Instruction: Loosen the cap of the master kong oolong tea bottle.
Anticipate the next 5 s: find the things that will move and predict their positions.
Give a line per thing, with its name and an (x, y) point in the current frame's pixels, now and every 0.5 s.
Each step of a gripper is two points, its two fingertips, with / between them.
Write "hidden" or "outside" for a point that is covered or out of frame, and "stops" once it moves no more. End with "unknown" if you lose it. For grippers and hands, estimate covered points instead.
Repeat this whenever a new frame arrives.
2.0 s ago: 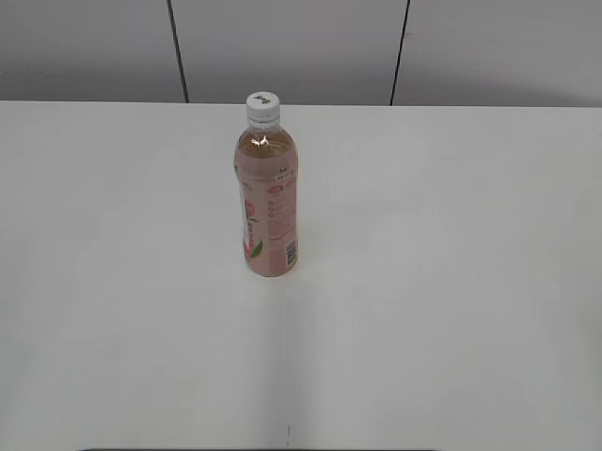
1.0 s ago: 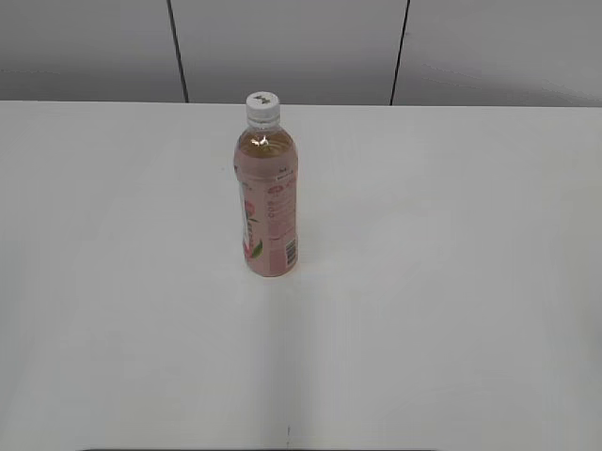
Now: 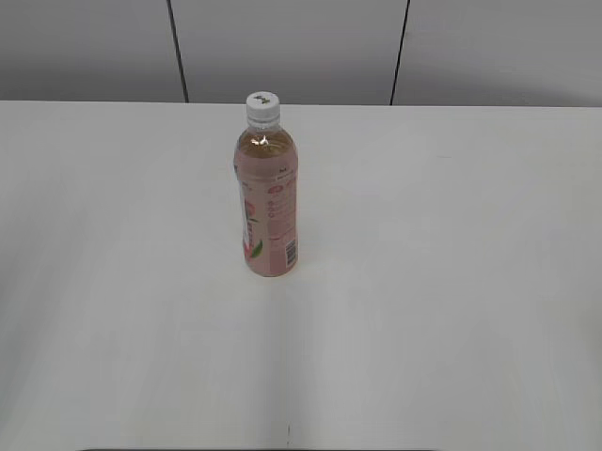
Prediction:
white bottle cap: (263, 105) (263, 105) (263, 105) (263, 105) (263, 105) (263, 105) (263, 105) (266, 103) (287, 103) (304, 116) (311, 132)
robot's left gripper: outside outside (61, 189)/(111, 209) (178, 246)/(217, 277) (227, 216)/(263, 248) (249, 200)/(283, 229) (264, 187)/(297, 213) (271, 190)/(293, 207) (281, 181)/(301, 203) (274, 184)/(292, 210) (270, 190)/(286, 218)
robot's right gripper: outside outside outside outside outside outside outside outside outside (524, 109)/(557, 130) (320, 69)/(355, 107)

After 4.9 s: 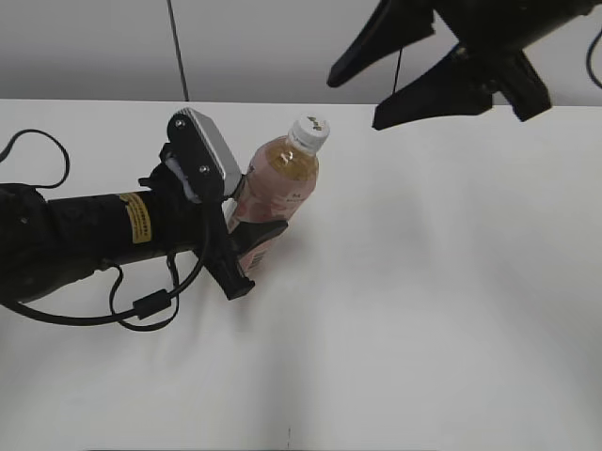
pink-labelled tea bottle: (273, 195) (273, 194) (271, 190) (272, 187) (272, 187) (274, 188) (278, 190) (279, 192) (284, 196) (287, 201) (285, 203)
white bottle cap: (310, 132) (313, 132) (315, 131) (317, 133) (318, 134) (322, 142) (339, 145) (314, 126) (310, 125) (308, 133) (303, 131)
robot's left gripper: (270, 190)/(286, 218) (271, 187)/(287, 216) (271, 180)/(286, 211) (271, 178)/(286, 208) (271, 178)/(286, 208) (272, 179)/(287, 210) (274, 186)/(290, 216) (280, 180)/(297, 209) (285, 181)/(303, 210) (290, 188)/(306, 218) (290, 188)/(306, 218)
robot's right gripper: (332, 81)/(369, 116) (322, 99)/(353, 135) (300, 113)/(329, 148) (302, 116)/(330, 150) (305, 125)/(327, 150) (304, 135)/(330, 151) (324, 144)/(348, 144) (294, 127)/(315, 122) (295, 124)/(313, 113) (298, 140)/(307, 120) (303, 145)/(297, 117)

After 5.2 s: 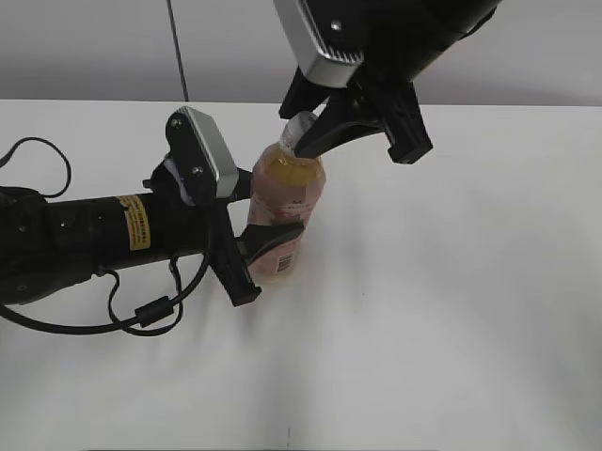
pink-labelled tea bottle: (284, 204) (280, 197) (278, 188) (287, 189) (287, 189) (291, 182) (292, 186) (293, 199) (293, 217) stops
white bottle cap: (301, 131) (294, 116) (287, 103) (310, 103) (304, 103) (322, 89) (371, 71) (411, 121) (434, 235) (431, 260) (428, 272)
robot's left gripper: (289, 191)/(304, 220) (282, 184)/(299, 212) (283, 172)/(301, 200) (287, 173)/(305, 201) (288, 172)/(307, 200) (292, 168)/(311, 196) (293, 168)/(311, 196) (296, 184)/(316, 206) (296, 205)/(315, 225) stops
robot's right gripper: (305, 149)/(292, 121) (293, 134)/(275, 105) (293, 120)/(277, 90) (318, 124)/(301, 95) (307, 125)/(292, 95) (320, 114)/(306, 83) (382, 89)/(377, 61) (397, 137)/(408, 123) (430, 251)/(441, 239) (425, 271)/(437, 260) (419, 277)/(442, 259)

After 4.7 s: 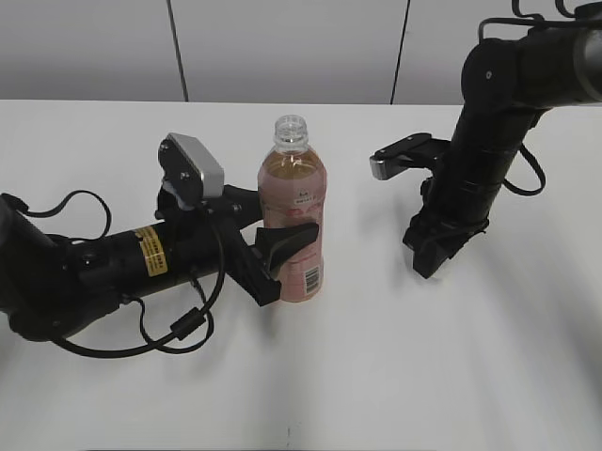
robot's left gripper: (297, 205)/(316, 225) (297, 203)/(319, 228) (279, 216)/(306, 244) (207, 214)/(237, 236) (75, 129)/(115, 134) outside outside outside outside outside outside
robot's right gripper: (424, 273)/(436, 262) (418, 277)/(444, 259) (423, 276)/(450, 258) (430, 262)/(459, 245) (435, 257)/(466, 240) (437, 256)/(470, 241) (453, 241)/(491, 229) (508, 243)/(551, 228) (523, 226)/(567, 209) (550, 261)/(595, 242) outside

